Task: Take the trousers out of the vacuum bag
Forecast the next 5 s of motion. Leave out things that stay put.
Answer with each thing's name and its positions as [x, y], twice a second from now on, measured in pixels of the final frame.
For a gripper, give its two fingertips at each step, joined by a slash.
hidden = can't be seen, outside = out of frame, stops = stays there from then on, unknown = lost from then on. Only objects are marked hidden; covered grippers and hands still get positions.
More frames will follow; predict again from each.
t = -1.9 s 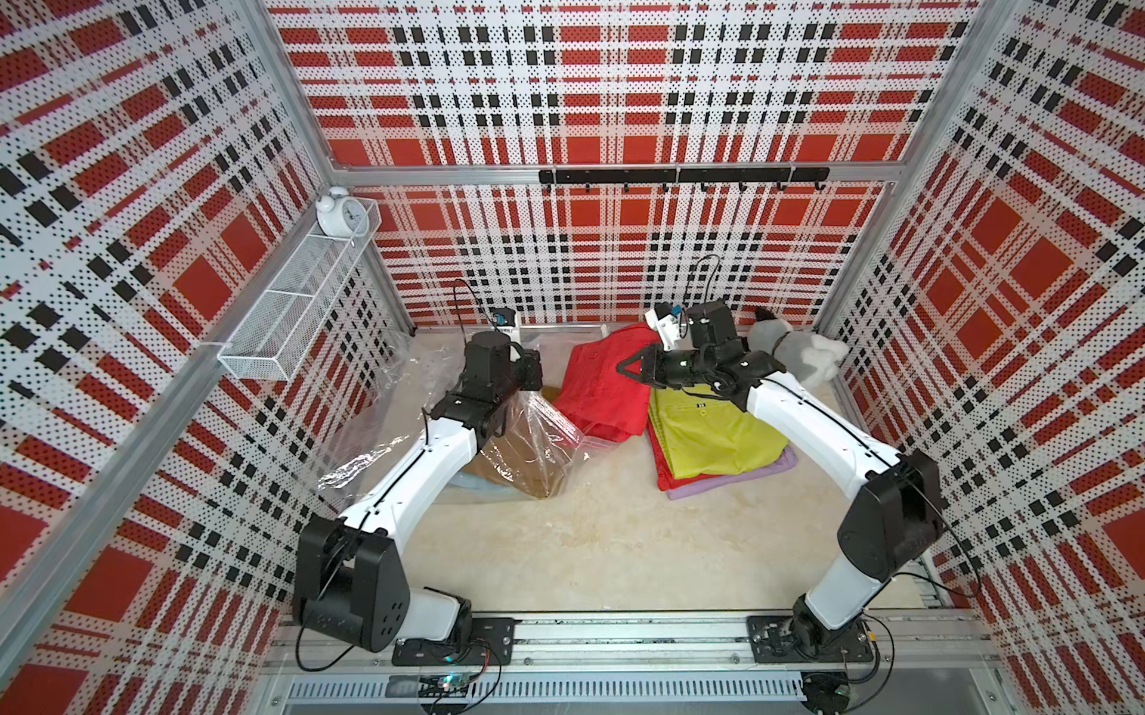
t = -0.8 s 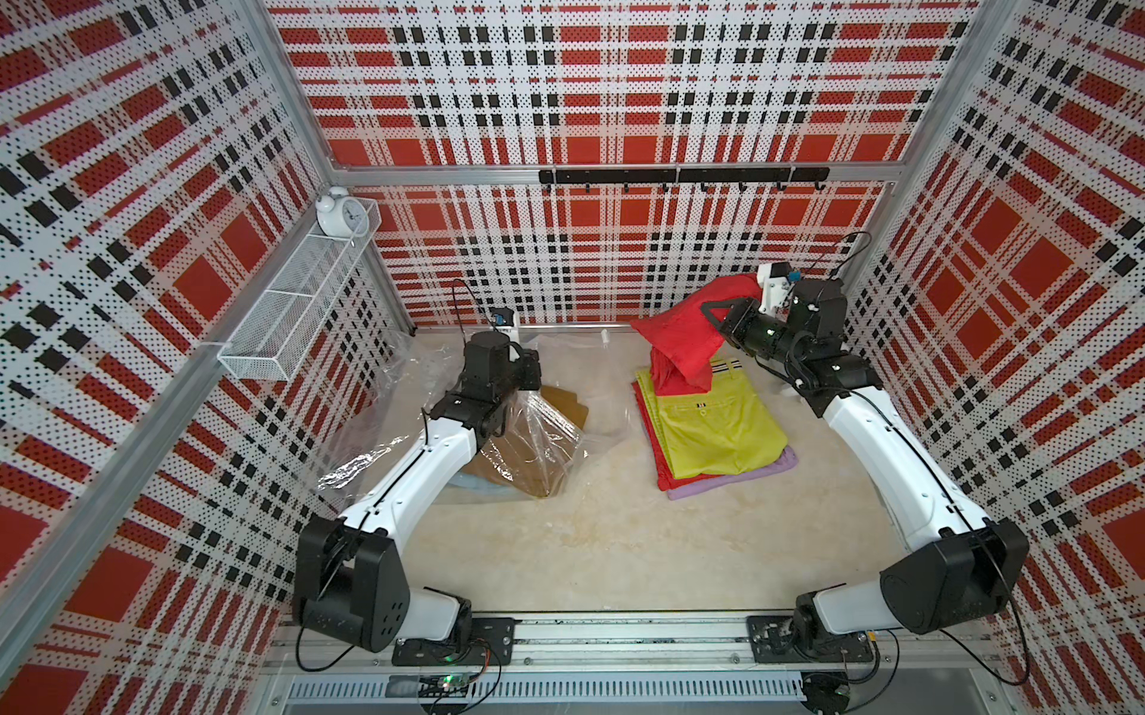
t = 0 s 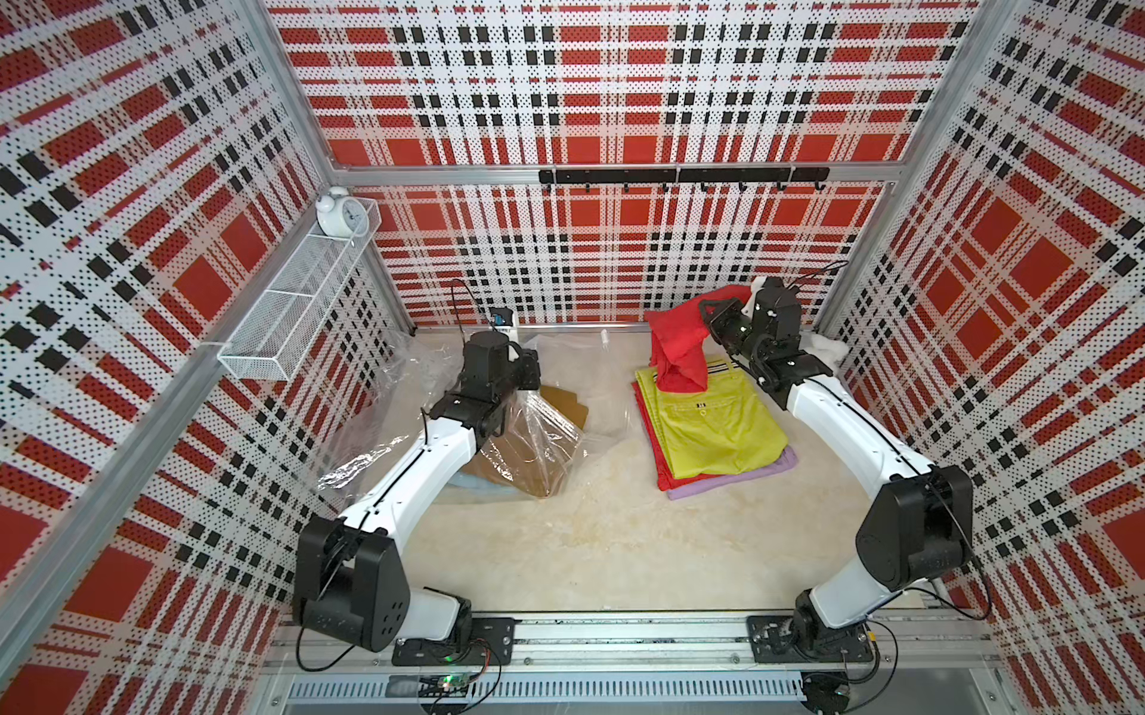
red trousers: [687, 331] [671, 313] [665, 340] [673, 346] [695, 361] [706, 385] [717, 406] stops
robot's left gripper: [527, 353]/[528, 352] [527, 352]/[528, 352] [527, 352]/[528, 352] [527, 352]/[528, 352] [527, 353]/[528, 352] [527, 352]/[528, 352] [527, 353]/[528, 352] [534, 355]/[534, 355] [538, 343]/[547, 344] [588, 303]/[614, 308] [652, 338]/[674, 344]
robot's right gripper: [701, 303]/[703, 307] [684, 285]/[686, 289] [663, 318]/[666, 322] [687, 319]/[690, 322] [707, 341]/[710, 344] [725, 369]/[735, 377] [739, 414]/[763, 433] [752, 425]/[780, 441] [735, 417]/[764, 429] [732, 403]/[762, 414] [753, 393]/[784, 408]

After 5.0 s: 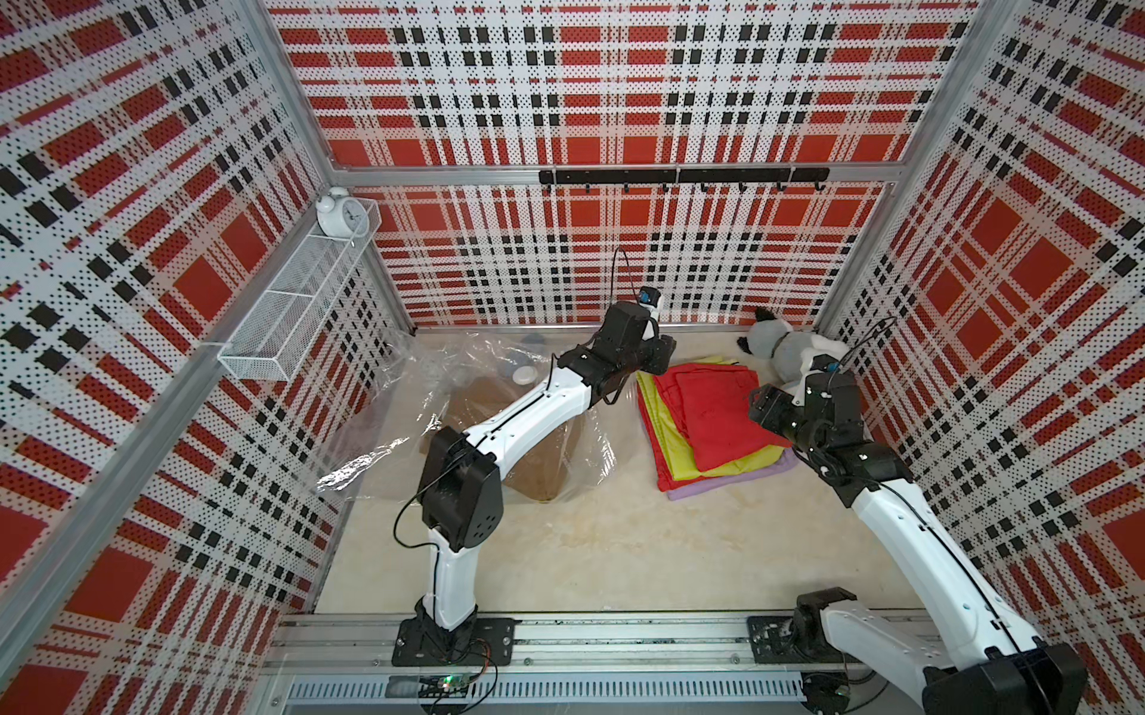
robot's left gripper: [652, 338]/[674, 344] [638, 359]/[658, 359] [648, 374]/[665, 374] [655, 372]/[669, 371] [651, 374]/[665, 373] [657, 374]/[670, 373] [662, 373]/[666, 373] [661, 372]/[663, 372] [657, 363]/[659, 363] [653, 339]/[654, 339] [649, 351]/[651, 350]
robot's right gripper: [753, 393]/[783, 408] [760, 405]/[792, 421] [769, 420]/[803, 439] [777, 419]/[808, 441] [782, 427]/[810, 450] [778, 424]/[802, 446] [783, 425]/[809, 449] [780, 428]/[789, 436] [781, 419]/[784, 421] [783, 395]/[786, 397] [764, 439]/[769, 442]

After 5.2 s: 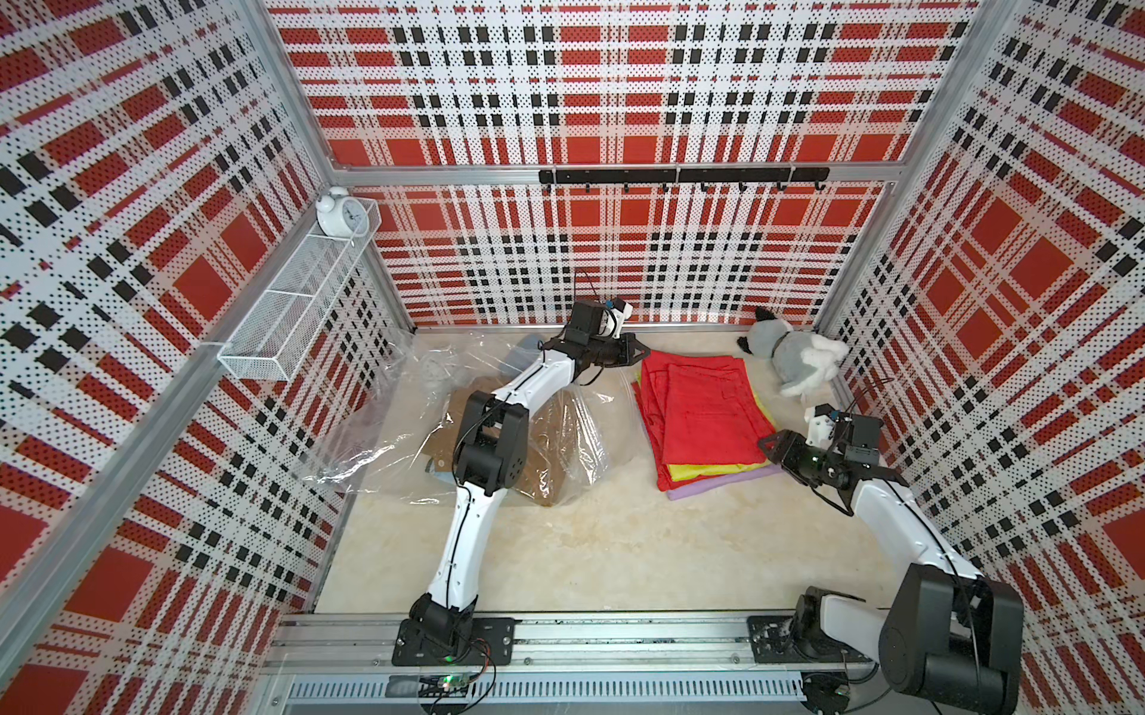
robot's left gripper: [647, 351]/[649, 351] [642, 356]/[644, 355] [640, 359]/[643, 359] [637, 359]/[641, 359] [638, 359]/[642, 360] [643, 361]/[645, 362] [648, 363]/[649, 363] [647, 362]/[650, 362] [639, 357]/[652, 360] [670, 358]/[689, 367] [666, 370]/[686, 378]
robot's right gripper: [760, 443]/[776, 456] [768, 425]/[785, 437] [770, 438]/[776, 442] [766, 426]/[783, 438] [760, 437]/[762, 438] [770, 422]/[772, 422] [777, 423]/[778, 424] [778, 430]/[779, 431] [774, 424]/[795, 434] stops

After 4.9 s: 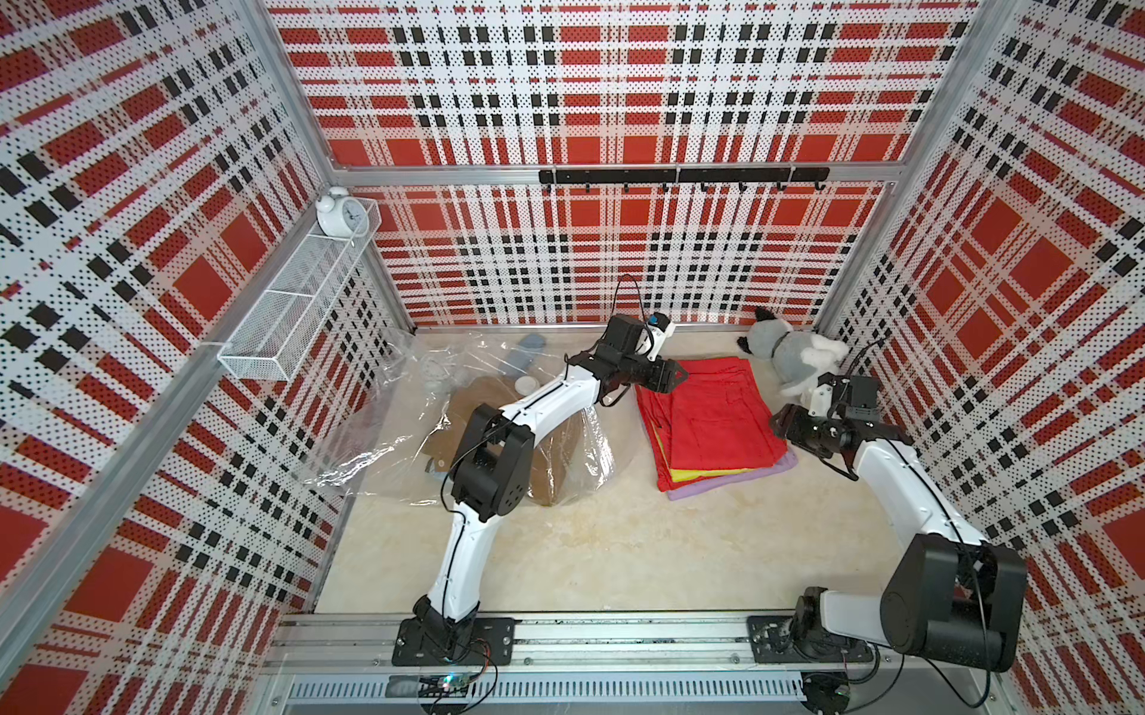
robot's left gripper: [668, 368]/[688, 376] [664, 379]/[683, 385] [664, 381]/[683, 387] [656, 379]/[676, 386] [666, 388]/[684, 394] [672, 386]/[683, 390] [676, 382]/[680, 383] [669, 367]/[674, 367] [657, 360]/[667, 360] [640, 340]/[655, 341] [609, 305]/[629, 307]
robot's right gripper: [770, 422]/[794, 433] [769, 423]/[793, 434] [769, 423]/[792, 435] [769, 422]/[792, 434] [769, 421]/[792, 433] [769, 421]/[792, 433] [769, 421]/[793, 433] [769, 422]/[793, 434] [770, 421]/[793, 433] [745, 414]/[769, 422] [708, 424]/[726, 427]

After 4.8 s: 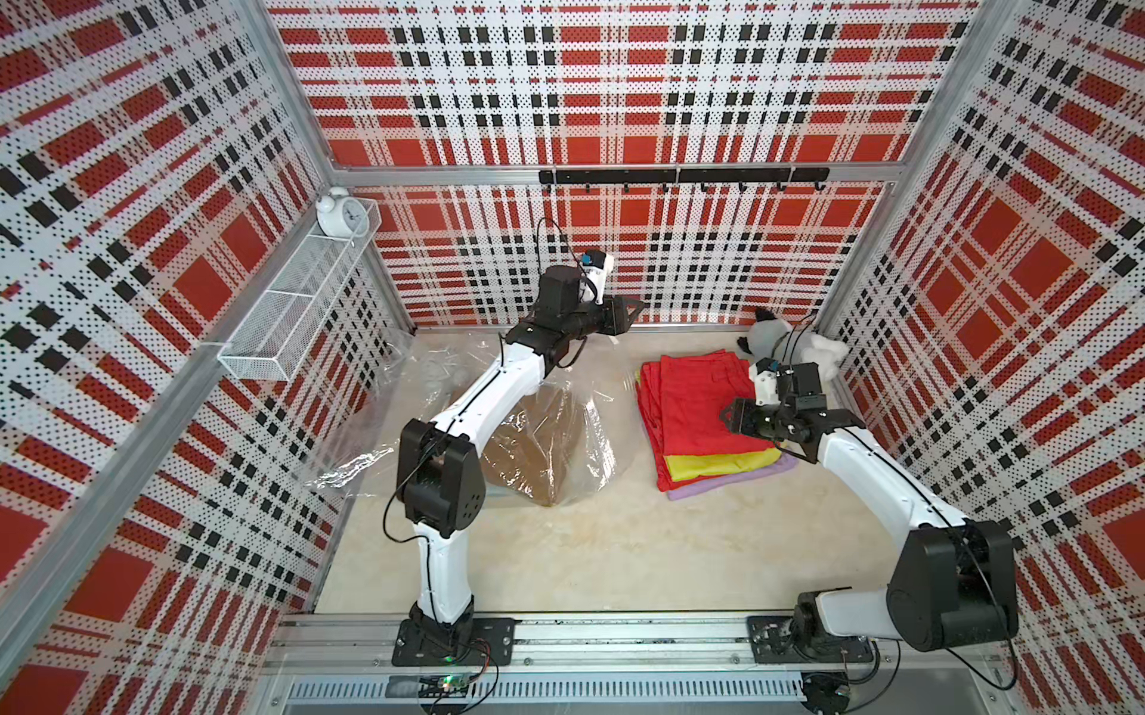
brown trousers: [524, 438] [524, 438] [524, 438] [524, 438] [524, 438] [524, 438] [524, 438] [525, 439] [529, 437] [544, 425] [553, 420]
robot's left gripper: [626, 304]/[643, 306] [586, 325]/[608, 326] [576, 340]/[604, 343] [579, 360]/[607, 365] [581, 372]/[590, 374] [577, 373]/[578, 374] [558, 367]/[559, 367] [548, 367]/[549, 367] [539, 362]/[539, 362] [544, 363]/[545, 363] [548, 365]/[549, 365]
robot's right gripper: [720, 415]/[739, 419] [702, 437]/[721, 440] [695, 416]/[717, 421] [667, 411]/[689, 414] [658, 414]/[680, 416] [601, 423]/[619, 423] [575, 429]/[591, 433] [565, 428]/[576, 432] [571, 422]/[572, 422] [580, 389]/[581, 389] [596, 392]/[606, 393]

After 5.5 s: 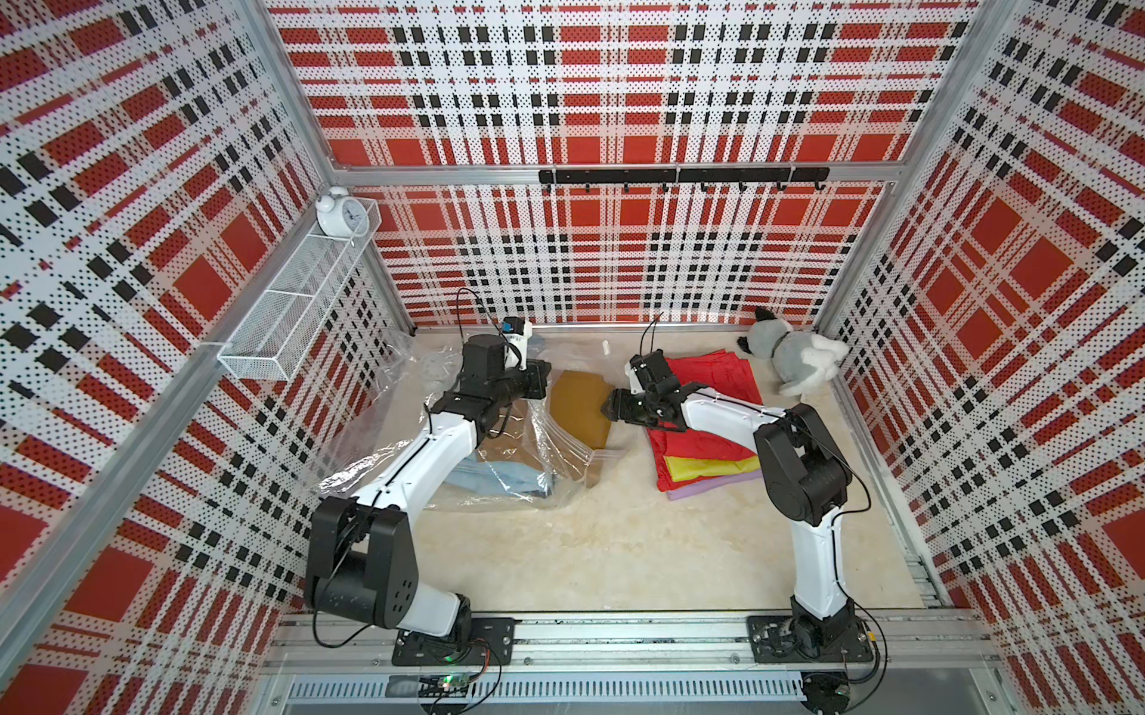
brown trousers: [555, 424] [555, 424] [555, 424] [555, 421] [556, 418] [556, 415] [600, 385] [642, 352] [683, 322] [690, 318] [696, 315]
robot's right gripper: [601, 410]/[623, 414] [586, 416]/[608, 423] [581, 419]/[603, 427] [573, 419]/[589, 428] [577, 419]/[579, 420] [575, 395]/[578, 396] [604, 367]/[607, 367] [639, 317]/[642, 317] [701, 281]/[704, 283] [719, 278]/[721, 280] [722, 274]/[725, 276]

